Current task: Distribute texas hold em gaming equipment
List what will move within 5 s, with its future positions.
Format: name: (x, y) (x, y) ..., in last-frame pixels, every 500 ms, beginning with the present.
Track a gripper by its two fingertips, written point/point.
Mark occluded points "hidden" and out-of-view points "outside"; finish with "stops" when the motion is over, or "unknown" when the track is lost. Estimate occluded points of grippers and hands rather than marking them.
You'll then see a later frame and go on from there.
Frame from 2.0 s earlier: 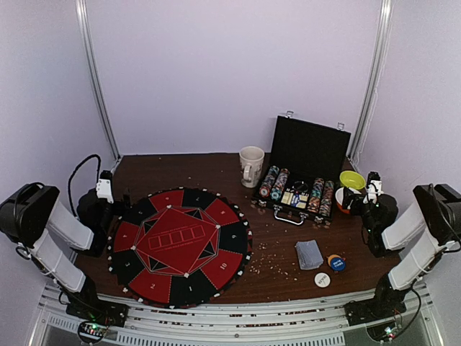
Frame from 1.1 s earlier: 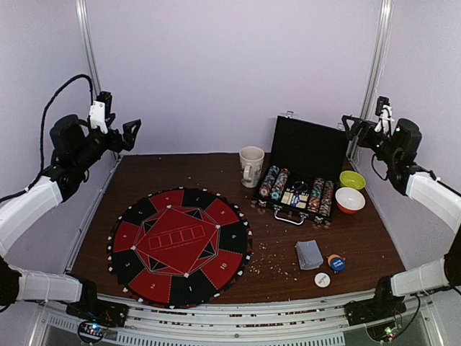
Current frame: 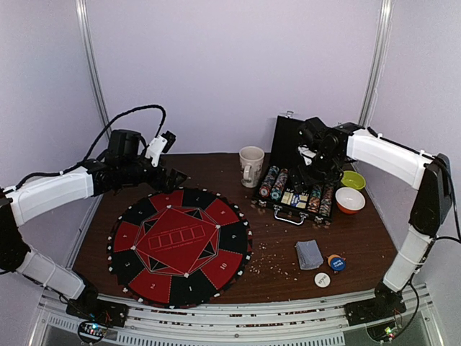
white dealer button: (322, 280) (322, 280) (322, 280) (322, 280) (322, 280) (322, 280) (321, 281) (306, 288) (276, 287) (260, 282) (246, 275)
right gripper: (298, 189)/(290, 177) (304, 206)/(296, 195) (313, 264)/(307, 251) (314, 284)/(310, 271) (315, 284)/(311, 274) (316, 283)/(313, 275) (316, 283)/(315, 277) (299, 291)/(297, 284) (270, 291)/(267, 284) (255, 286)/(252, 279) (241, 280)/(238, 273)

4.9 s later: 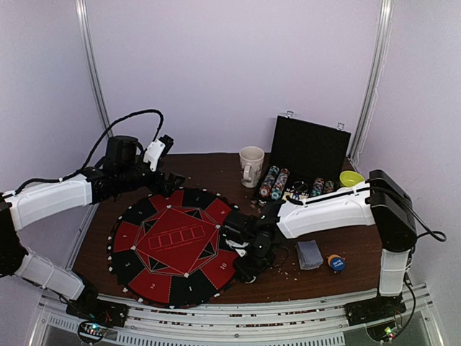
white dealer button: (249, 277) (241, 271) hidden hidden hidden (241, 239) (240, 235) stops
right gripper: (243, 281)/(240, 275) (235, 273)/(232, 266) (232, 263)/(229, 257) (229, 254)/(226, 248) (231, 249)/(229, 243) (236, 245)/(233, 238) (235, 241)/(231, 233) (232, 239)/(228, 229) (225, 222)/(219, 209) (293, 226)/(292, 213) (338, 244)/(338, 233)

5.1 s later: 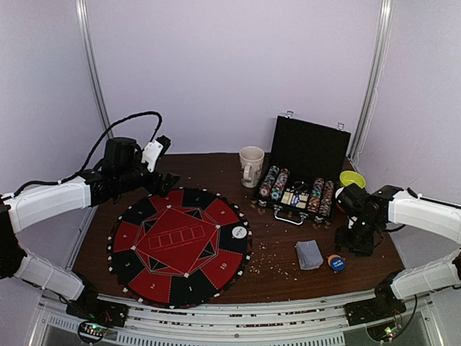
blue small blind button: (337, 264) (337, 264) (336, 270) (334, 285) (333, 286) (332, 286) (324, 288) (302, 288) (282, 286) (267, 282) (252, 278)
right gripper: (338, 250)/(337, 239) (335, 256)/(335, 248) (333, 260)/(334, 253) (332, 261)/(333, 253) (323, 278)/(322, 269) (325, 284)/(325, 277) (318, 287)/(317, 281) (295, 289)/(294, 283) (276, 288)/(273, 281) (260, 285)/(258, 278) (241, 280)/(239, 274)

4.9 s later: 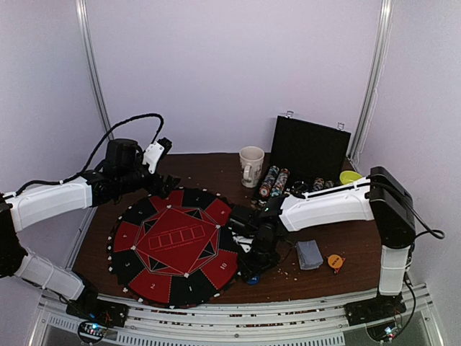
blue small blind button: (252, 278) hidden hidden hidden hidden (198, 290) stops
left gripper: (181, 180)/(166, 187) (178, 176)/(164, 185) (171, 169)/(158, 179) (169, 167)/(156, 177) (169, 167)/(156, 177) (169, 167)/(156, 177) (169, 168)/(157, 178) stops
right gripper: (246, 280)/(243, 274) (217, 278)/(215, 271) (209, 293)/(206, 287) (201, 299)/(199, 293) (194, 303)/(190, 295) (276, 228)/(272, 215) (335, 247)/(336, 235) (330, 257)/(331, 249) (331, 261)/(333, 255) (333, 262)/(336, 257) (333, 262)/(336, 258)

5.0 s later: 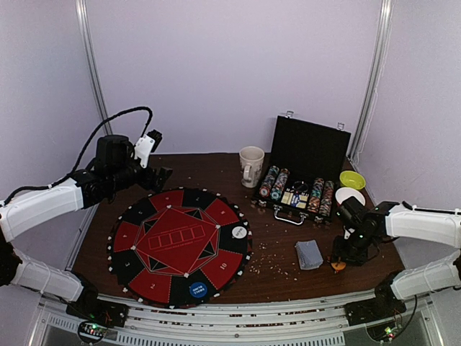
orange big blind button: (338, 264) (338, 264) (337, 260) (333, 240) (299, 222) (256, 205) (212, 189) (210, 192) (206, 202) (200, 206) (159, 235)
left gripper: (172, 169)/(159, 180) (172, 169)/(159, 180) (172, 170)/(159, 180) (173, 171)/(160, 180) (184, 174)/(172, 183) (197, 176)/(188, 187) (211, 179)/(203, 191) (211, 186)/(204, 197) (208, 192)/(202, 202) (204, 194)/(202, 202) (158, 229)/(156, 234)
right gripper: (333, 262)/(336, 258) (333, 263)/(336, 258) (332, 259)/(335, 255) (328, 238)/(331, 234) (296, 222)/(299, 218) (256, 207)/(258, 202) (216, 192)/(217, 187) (211, 197)/(212, 191) (207, 203)/(208, 198) (211, 207)/(209, 196) (239, 204)/(231, 194)

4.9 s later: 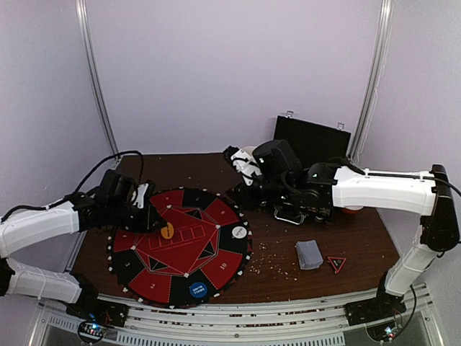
orange big blind button: (167, 230) (132, 253) (117, 249) (115, 242) (114, 241) (115, 246) stops
left gripper: (166, 223)/(164, 228) (129, 248)/(126, 253) (115, 245)/(112, 250) (113, 238)/(110, 243) (112, 237)/(110, 243) (108, 228)/(102, 245) (115, 201)/(105, 217) (144, 161)/(139, 171) (157, 161)/(151, 171) (158, 164)/(152, 173) (158, 167)/(151, 177)
right gripper: (234, 203)/(227, 192) (254, 209)/(245, 197) (256, 206)/(248, 195) (255, 202)/(247, 191) (254, 202)/(245, 191) (254, 201)/(246, 191) (265, 197)/(258, 186) (295, 189)/(288, 176) (305, 184)/(300, 171) (277, 179)/(271, 170) (269, 190)/(262, 182)

